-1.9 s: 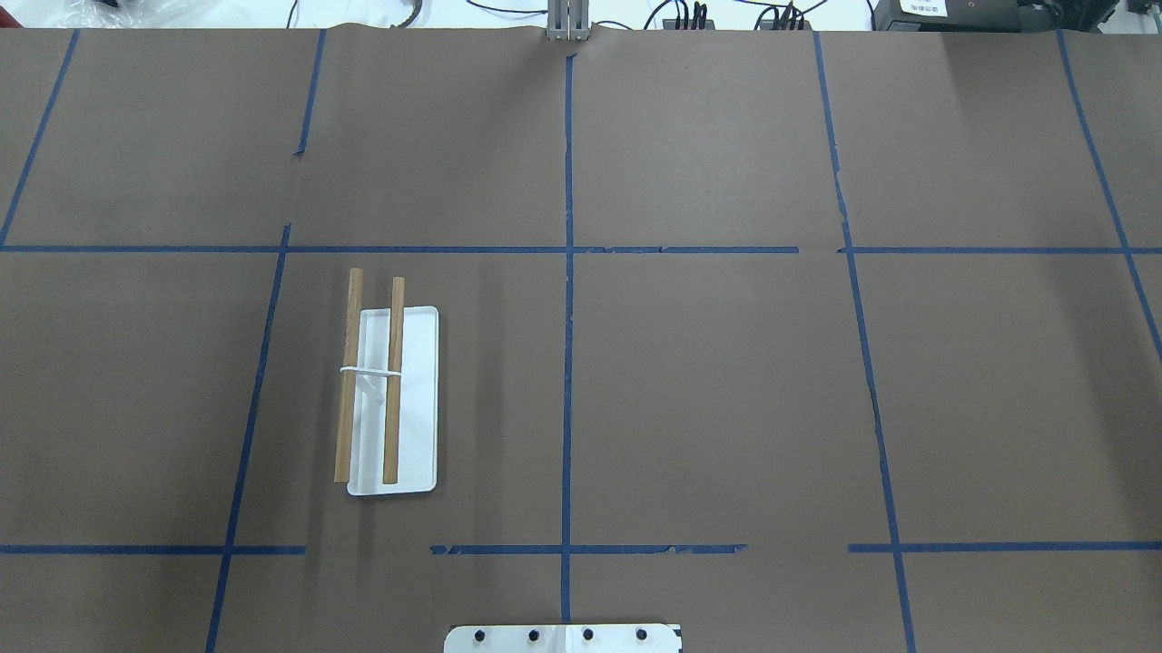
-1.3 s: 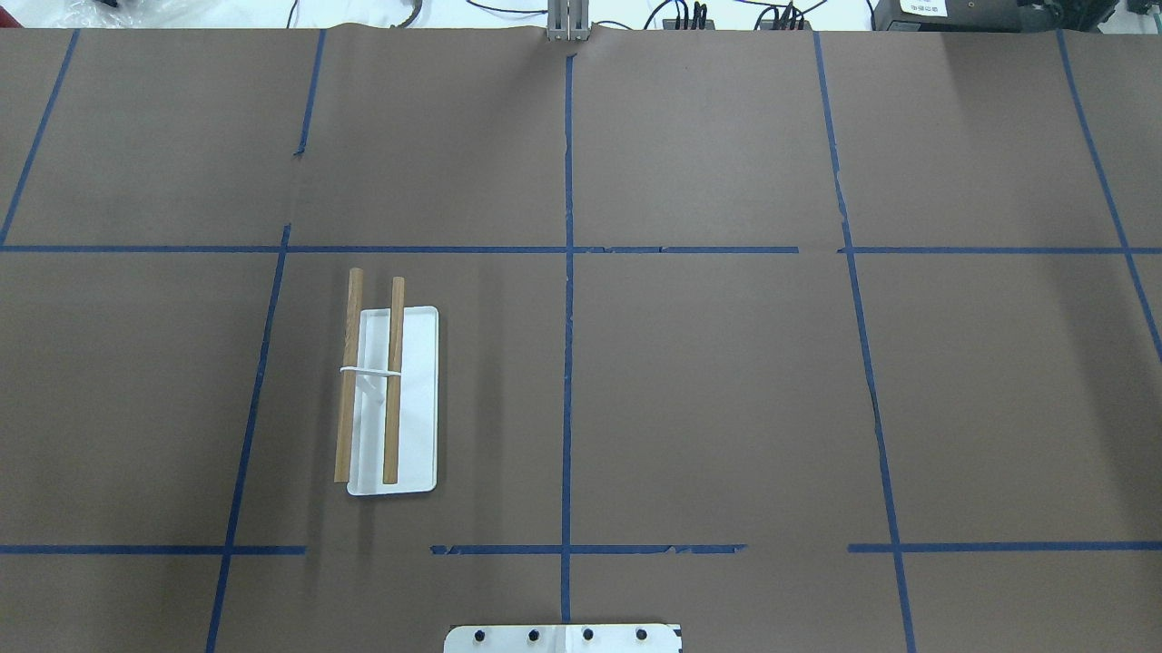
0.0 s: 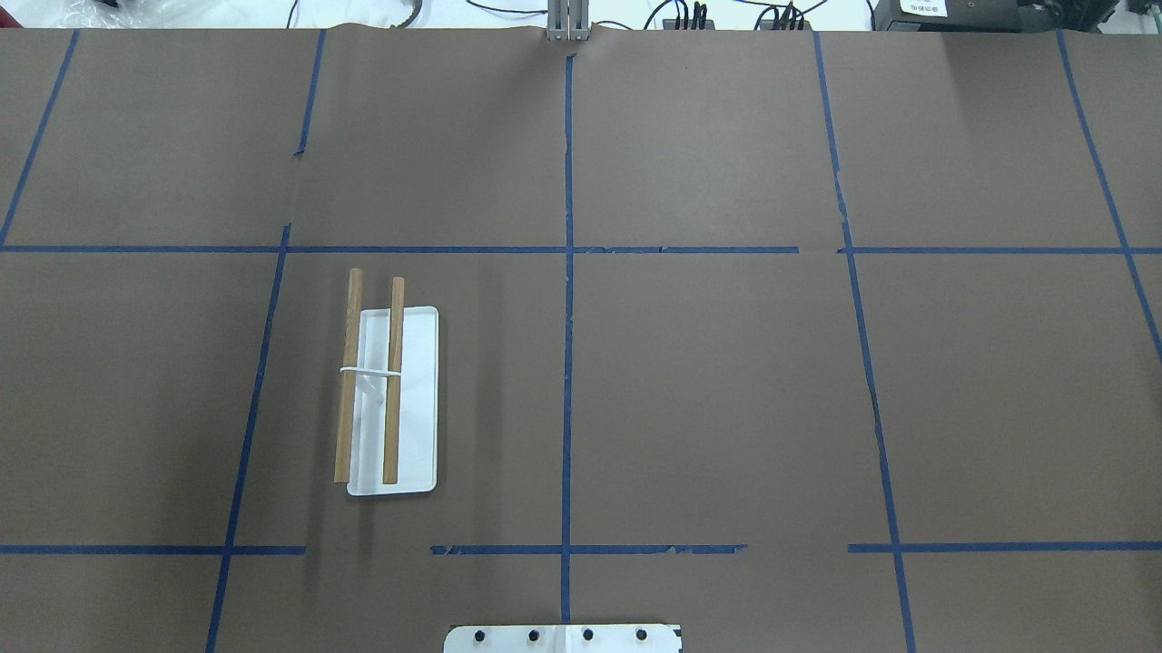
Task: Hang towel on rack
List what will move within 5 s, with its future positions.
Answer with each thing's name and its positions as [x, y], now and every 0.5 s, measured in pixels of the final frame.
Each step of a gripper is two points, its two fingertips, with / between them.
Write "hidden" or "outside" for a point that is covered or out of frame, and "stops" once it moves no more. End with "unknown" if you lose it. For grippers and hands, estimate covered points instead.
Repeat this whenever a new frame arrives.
purple towel: hidden hidden hidden hidden hidden hidden [1140, 216] [992, 186] [792, 194] [646, 219] [570, 226]
robot's left gripper: outside outside outside outside outside outside outside outside [33, 137]/[90, 132] [258, 156]/[301, 112] [434, 225]/[477, 174]
robot's right gripper: outside outside outside outside outside outside outside [1075, 143]/[1077, 142] [834, 176]/[836, 175] [681, 212]/[683, 211] [597, 221]/[599, 219]

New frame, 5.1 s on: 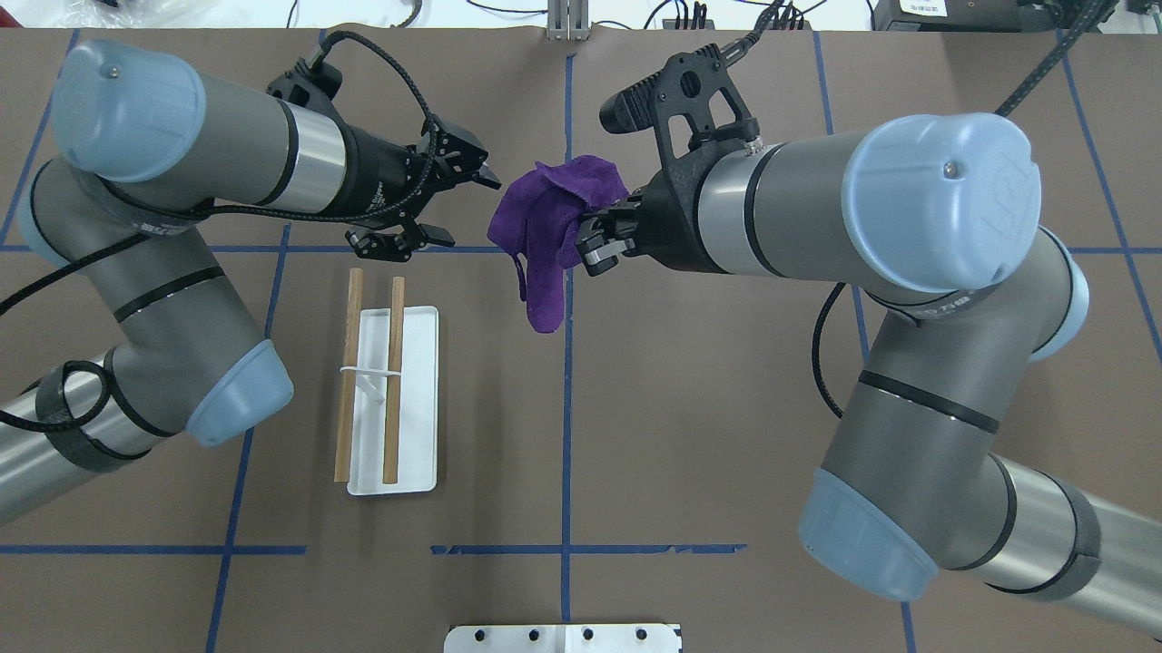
purple towel: [552, 227] [558, 233] [558, 239] [554, 247] [541, 250] [539, 251] [539, 252] [552, 285] [514, 298] [468, 305] [423, 310]
robot's left gripper: [451, 236]/[494, 184] [493, 258]/[533, 204] [502, 259]/[542, 203] [498, 260]/[538, 205] [501, 258]/[541, 203] [504, 258]/[544, 203] [523, 238]/[531, 226] [522, 230]/[523, 228] [501, 222]/[503, 220] [423, 234]/[424, 232] [308, 290]/[310, 289]
robot's right gripper: [588, 223]/[590, 222] [582, 224]/[584, 223] [575, 232]/[577, 230] [568, 239]/[570, 238] [554, 242]/[556, 240] [552, 241]/[554, 239] [555, 243]/[557, 242] [550, 266]/[570, 250] [603, 319]/[661, 271] [754, 288]/[823, 249] [905, 259]/[968, 210]

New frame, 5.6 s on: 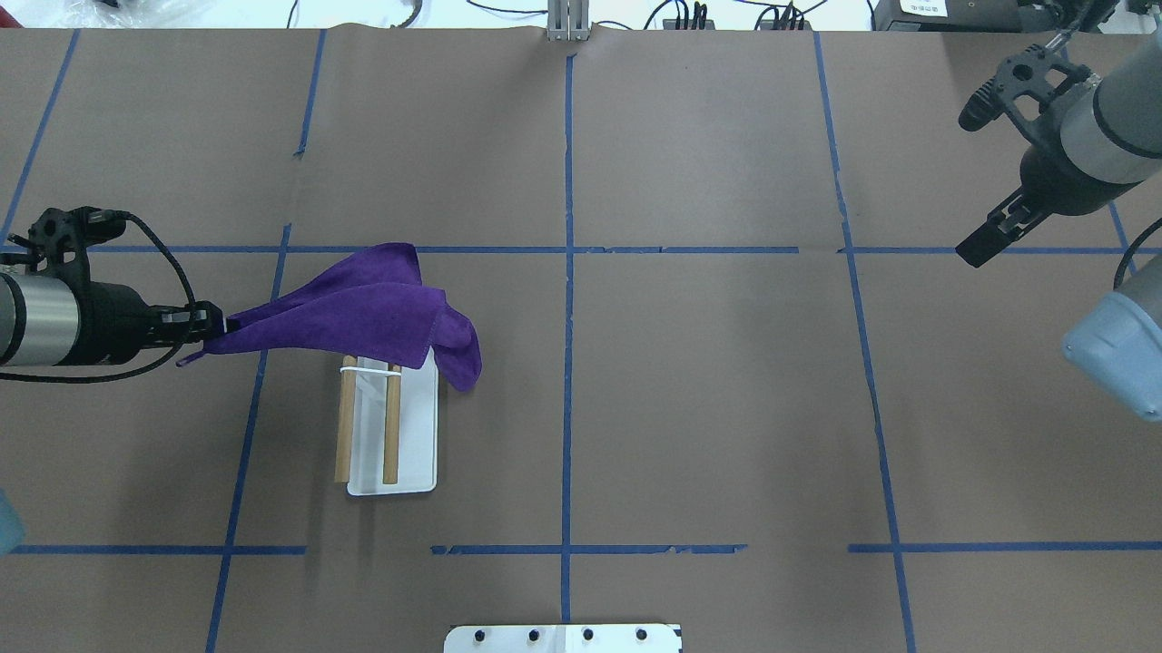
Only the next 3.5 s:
purple towel: [370, 316] [401, 321] stops
robot's left gripper: [234, 330]/[236, 330] [170, 329]/[222, 336] outside/[49, 295] outside outside outside stops
robot's right gripper: [967, 253]/[1028, 202] [1029, 259]/[1097, 214] outside outside stops

